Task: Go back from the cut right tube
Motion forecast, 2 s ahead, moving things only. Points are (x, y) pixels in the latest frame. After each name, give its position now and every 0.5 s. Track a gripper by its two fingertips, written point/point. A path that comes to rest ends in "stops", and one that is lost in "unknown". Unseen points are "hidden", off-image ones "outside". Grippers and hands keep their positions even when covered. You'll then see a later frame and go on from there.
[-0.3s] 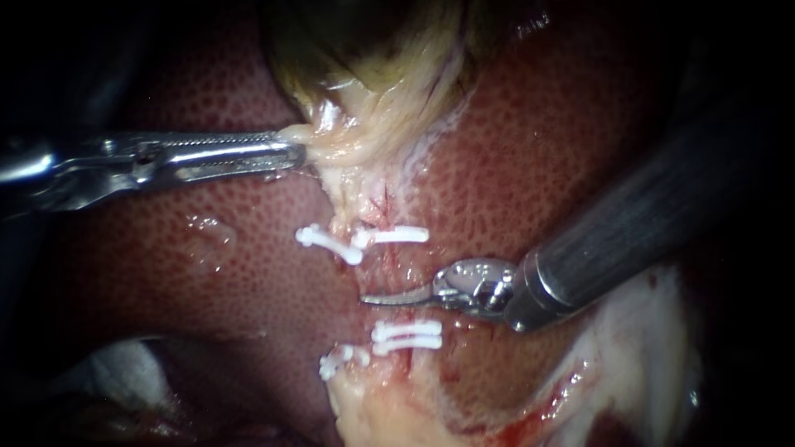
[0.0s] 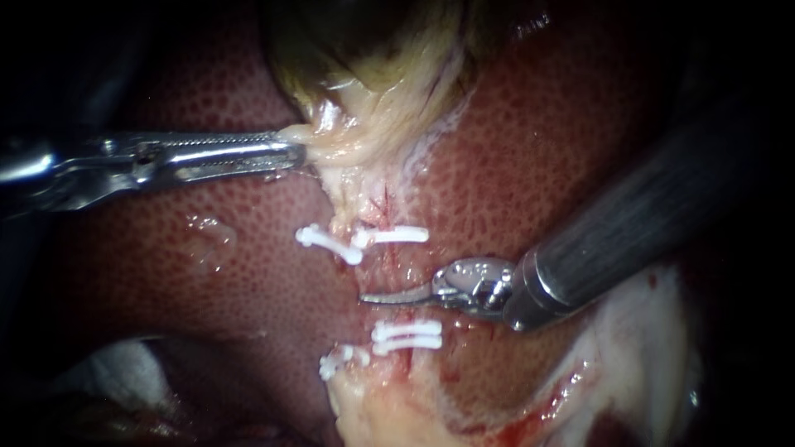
right gripper: (360, 296)/(359, 298) (360, 289)/(363, 320) (390, 282)/(397, 332) (455, 252)/(463, 309) (487, 219)/(494, 279)

